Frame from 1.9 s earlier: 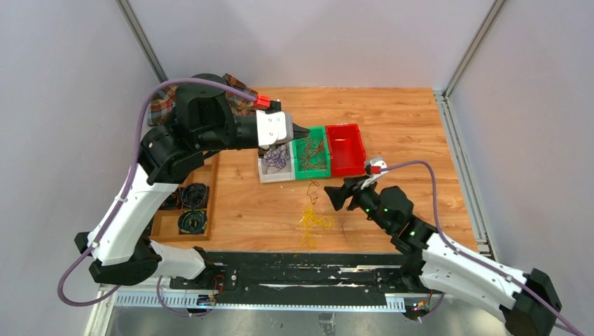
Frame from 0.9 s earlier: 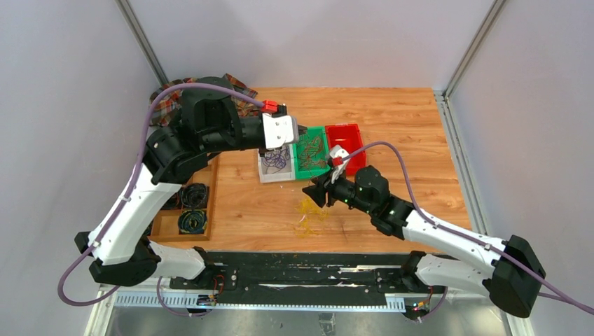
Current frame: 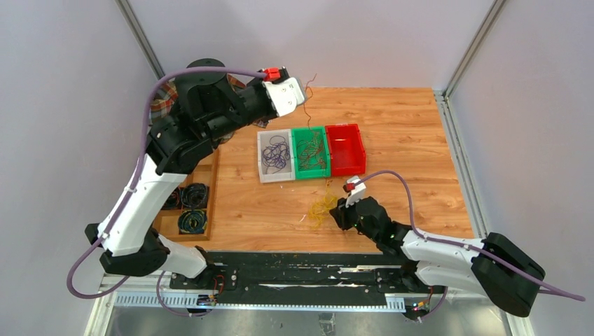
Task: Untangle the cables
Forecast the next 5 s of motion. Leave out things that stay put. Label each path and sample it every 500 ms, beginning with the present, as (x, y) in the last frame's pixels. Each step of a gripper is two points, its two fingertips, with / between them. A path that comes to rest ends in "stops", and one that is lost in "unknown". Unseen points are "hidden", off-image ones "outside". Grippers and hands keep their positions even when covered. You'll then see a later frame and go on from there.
thin red cable: (310, 123) (291, 89) (289, 61) (285, 45) (312, 111) (314, 142) (314, 151) stops
thin yellow cable: (322, 209) (326, 209) (325, 211) (327, 212) (328, 213) (332, 215) (333, 216) (333, 216) (333, 216) (332, 216) (328, 214)
thin yellow cable: (322, 209) (326, 209) (325, 211) (327, 212) (328, 213) (332, 215) (333, 216) (333, 216) (333, 216) (332, 216) (328, 214)
robot's left gripper: (298, 83)/(298, 83) (269, 18)/(269, 18) outside outside (306, 93)/(306, 93) (305, 109)/(305, 109) (310, 129)/(310, 129) (314, 145)/(314, 145) (308, 138)/(312, 154) (303, 130)/(309, 152) (283, 163)/(289, 187)
robot's right gripper: (330, 210)/(333, 208) (333, 213)/(334, 213) (334, 215)/(335, 215) (335, 213)/(336, 212) (334, 201)/(352, 196) (343, 196)/(363, 192) (348, 192)/(368, 189) (351, 193)/(372, 190) (350, 192)/(371, 190) (345, 198)/(367, 195) (333, 216)/(345, 213)

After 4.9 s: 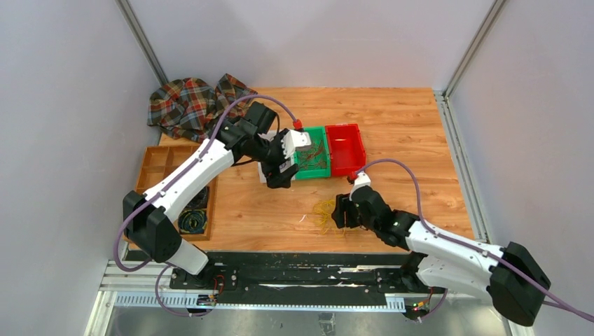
thin yellow cable: (329, 214) (323, 211) (324, 204) (311, 204) (298, 203) (309, 200) (313, 200) (299, 204) (297, 204) (297, 202) (300, 207)
thin yellow cable: (329, 214) (323, 211) (324, 203) (311, 202) (298, 201) (309, 198) (313, 197) (299, 201) (297, 202) (308, 197) (323, 193)
robot's left gripper: (285, 162)/(291, 186) (274, 162)/(283, 186) (282, 165)/(287, 190) (289, 179)/(291, 202) (291, 188)/(291, 193) (283, 182)/(283, 182) (281, 178)/(282, 185) (291, 182)/(290, 196) (290, 192)/(290, 192) (278, 183)/(278, 183) (268, 179)/(268, 179)
robot's right gripper: (333, 214)/(347, 211) (332, 211)/(333, 211) (325, 198)/(325, 197) (309, 196)/(310, 196) (298, 196)/(298, 195) (309, 192)/(309, 192) (314, 193)/(314, 192) (299, 195)/(299, 194) (295, 196)/(296, 196) (318, 187)/(319, 187) (344, 189)/(345, 188)

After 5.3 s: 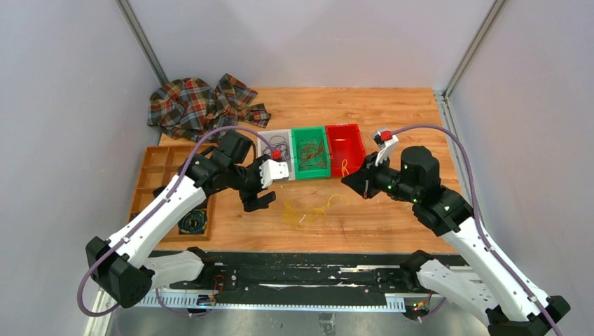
thin yellow cable: (303, 213) (314, 218) (315, 215) (306, 212) (278, 200) (275, 207) (278, 213) stops
thin yellow cable: (330, 191) (324, 187) (316, 180) (318, 179) (301, 182) (289, 192) (283, 198) (281, 199) (280, 199) (280, 204) (308, 161)
robot's left gripper: (266, 182)/(269, 206) (296, 169)/(301, 196) (317, 178)/(320, 192) (303, 189)/(303, 189) (278, 178)/(278, 178) (271, 179)/(271, 179) (268, 179)/(268, 179) (265, 181)/(265, 182) (265, 181)/(265, 181) (268, 184)/(268, 185) (259, 157)/(264, 190)
robot's right gripper: (342, 179)/(343, 179) (327, 160)/(328, 160) (311, 161)/(311, 161) (334, 157)/(341, 156) (334, 189)/(347, 183) (300, 191)/(313, 173) (283, 192)/(293, 176) (289, 182)/(300, 168) (288, 190)/(295, 174) (283, 185)/(283, 184) (321, 149)/(322, 149)

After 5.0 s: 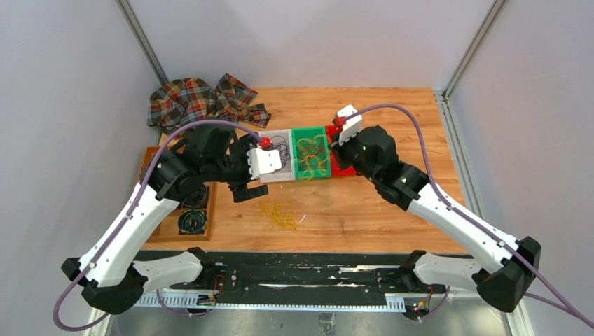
thin yellow cable: (311, 156) (342, 143) (342, 148) (343, 150) (344, 151) hidden hidden (344, 151) stops
robot's left gripper: (257, 156)/(263, 189) (226, 132)/(247, 156) (237, 145)/(255, 170) (250, 178)/(256, 205) (251, 169)/(257, 197) (227, 147)/(243, 174) (200, 143)/(224, 164) (208, 155)/(230, 176) (214, 167)/(234, 188) (216, 173)/(234, 196) (215, 172)/(233, 195)
robot's right gripper: (329, 145)/(330, 145) (363, 125)/(364, 125) (355, 131)/(357, 130) (339, 134)/(356, 129) (311, 153)/(334, 144) (301, 175)/(322, 163) (286, 190)/(307, 177) (273, 206)/(294, 193) (264, 213)/(281, 202) (265, 211)/(278, 203) (267, 211)/(269, 209)

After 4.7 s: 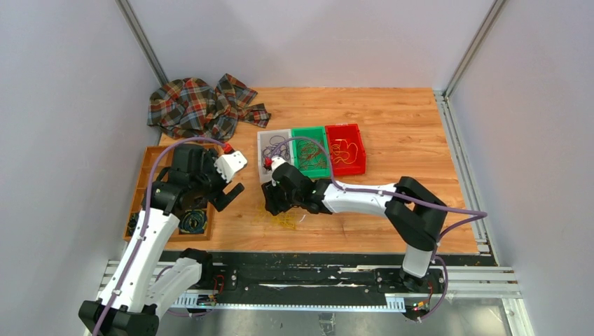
thin yellow cable: (281, 216) (282, 216) (277, 212) (275, 213) (280, 220) (278, 219) (288, 214) (281, 217) (278, 215) (277, 195) (273, 192)
robot's left gripper: (216, 173)/(234, 196) (216, 174)/(233, 197) (228, 175)/(243, 199) (241, 169)/(253, 196) (266, 183)/(269, 209) (264, 187)/(265, 187) (261, 174)/(267, 199) (273, 186)/(275, 197) (276, 187)/(276, 187) (262, 160)/(262, 160) (262, 164)/(262, 164)
robot's right gripper: (266, 209)/(276, 202) (267, 208)/(268, 208) (267, 194)/(267, 193) (271, 198)/(271, 197) (275, 205)/(275, 205) (278, 204)/(279, 203) (287, 197)/(287, 196) (282, 199)/(282, 199) (280, 199)/(280, 198) (293, 192)/(303, 177) (279, 171)/(290, 157)

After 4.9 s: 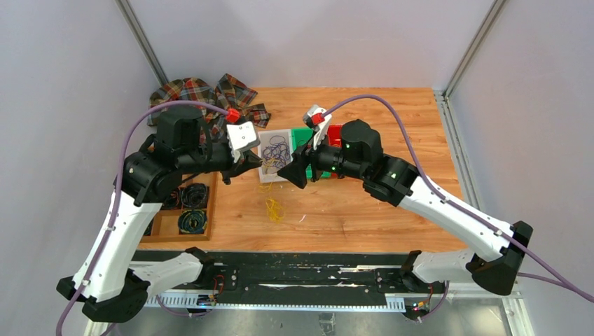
thin yellow cable: (273, 192) (272, 195) (272, 197) (271, 197) (274, 194) (279, 186) (285, 178) (280, 172) (284, 164) (278, 150) (276, 151)
robot's left gripper: (263, 163)/(263, 163) (260, 169)/(260, 169) (258, 168)/(258, 168) (256, 169)/(256, 169) (255, 172)/(255, 172) (242, 162)/(254, 194) (263, 160)/(274, 187) (277, 160)/(286, 180) (281, 157)/(281, 157) (274, 139)/(274, 139) (272, 143)/(272, 143)
robot's right gripper: (278, 171)/(291, 156) (280, 172)/(283, 168) (281, 181)/(281, 180) (281, 176)/(282, 174) (282, 169)/(282, 169) (297, 146)/(298, 146) (292, 149)/(293, 148) (284, 135)/(285, 134) (281, 150)/(282, 149) (282, 170)/(292, 151) (262, 172)/(275, 153)

